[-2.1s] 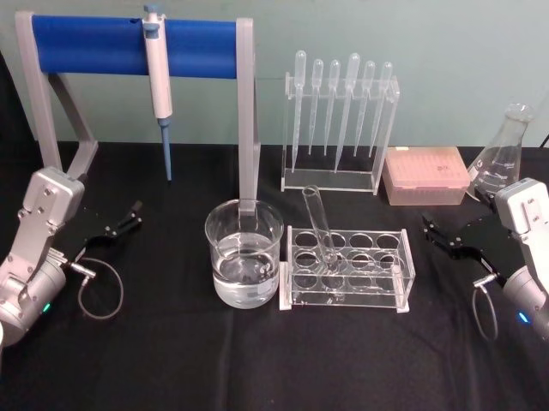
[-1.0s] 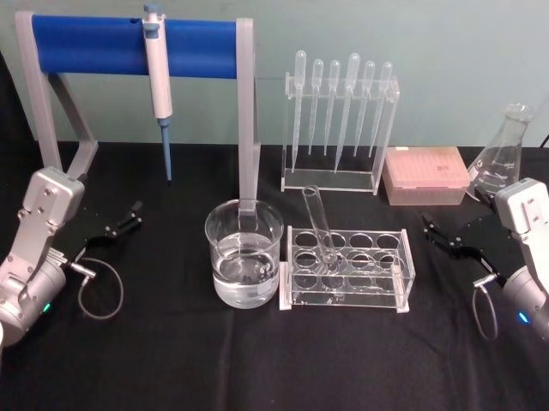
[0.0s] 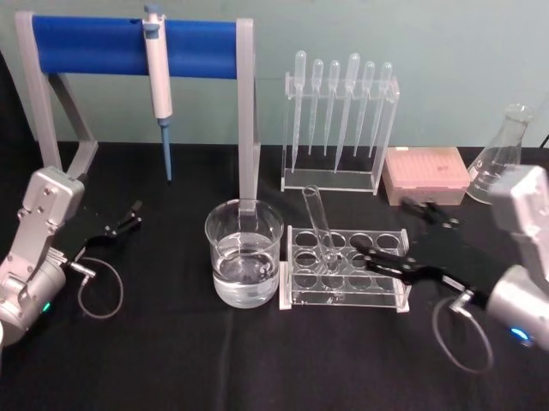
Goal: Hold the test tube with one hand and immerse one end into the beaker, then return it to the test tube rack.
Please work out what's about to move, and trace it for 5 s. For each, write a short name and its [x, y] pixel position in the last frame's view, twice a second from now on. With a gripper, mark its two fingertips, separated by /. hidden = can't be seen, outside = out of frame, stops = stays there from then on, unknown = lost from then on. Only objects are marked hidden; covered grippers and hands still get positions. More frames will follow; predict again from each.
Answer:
glass test tube: [323, 241] [323, 241] [323, 241] [323, 241] [337, 214] [353, 187] stops
robot's right gripper: [369, 246]/[411, 207] [306, 248]/[341, 204] [299, 236]/[327, 200] [304, 228]/[317, 212] [326, 193]/[336, 184] [344, 165]/[355, 156] stops

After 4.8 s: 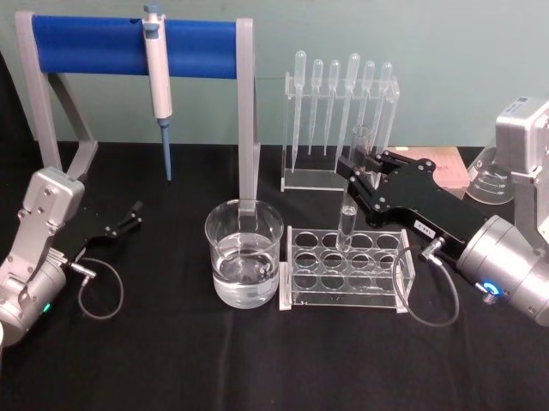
glass test tube: [352, 190] [352, 190] [352, 190] [352, 190] [352, 190] [324, 162] [266, 151] [251, 198] [244, 220] stops
robot's right gripper: [343, 168]/[354, 159] [343, 168]/[354, 159] [343, 168]/[354, 159] [343, 168]/[354, 159] [343, 168]/[354, 159] [326, 147]/[338, 138] [244, 123]/[255, 114] [233, 182]/[242, 173] [232, 204]/[242, 195] stops

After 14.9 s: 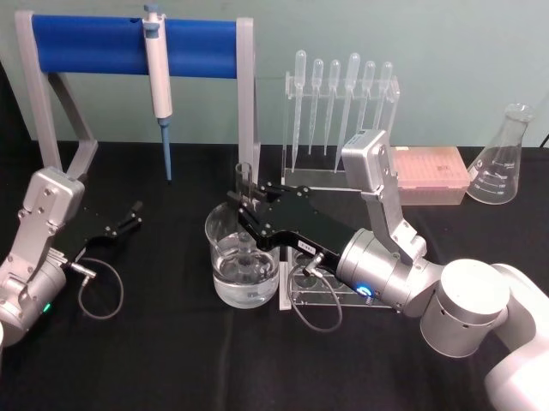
glass test tube: [244, 221] [244, 221] [244, 221] [244, 216] [243, 198] [254, 154] [303, 145] [335, 176] [338, 203] [336, 219] [328, 235]
robot's right gripper: [233, 201]/[242, 193] [233, 201]/[242, 193] [233, 201]/[242, 193] [233, 201]/[242, 193] [230, 197]/[240, 188] [235, 129]/[246, 119] [297, 109]/[309, 99] [329, 160]/[340, 152] [327, 181]/[338, 173] [323, 198]/[334, 190] [313, 217]/[323, 208]

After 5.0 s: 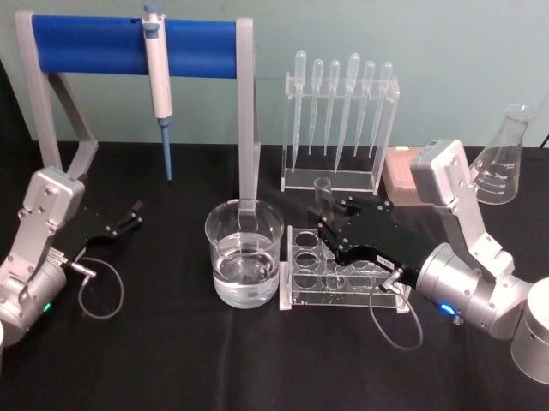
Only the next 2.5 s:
robot's right gripper: [314, 216]/[324, 207] [304, 227]/[322, 211] [336, 253]/[376, 219] [443, 234]/[501, 215] [427, 254]/[482, 235] [427, 254]/[482, 235]

